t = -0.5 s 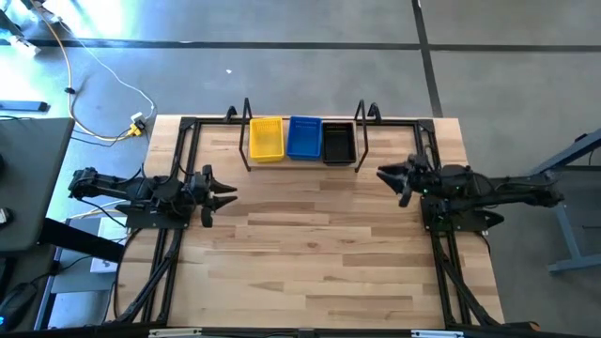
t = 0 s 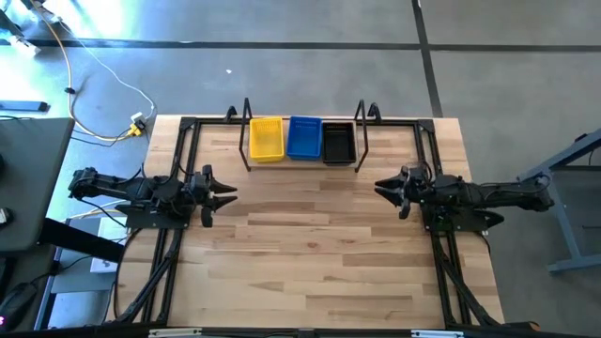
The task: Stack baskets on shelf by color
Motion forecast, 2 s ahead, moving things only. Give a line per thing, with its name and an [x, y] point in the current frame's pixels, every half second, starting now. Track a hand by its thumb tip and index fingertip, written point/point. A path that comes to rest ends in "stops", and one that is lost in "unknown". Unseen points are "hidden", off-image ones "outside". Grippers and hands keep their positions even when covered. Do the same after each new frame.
human hand: outside outside outside [8, 294]/[23, 300] [16, 289]/[30, 285]

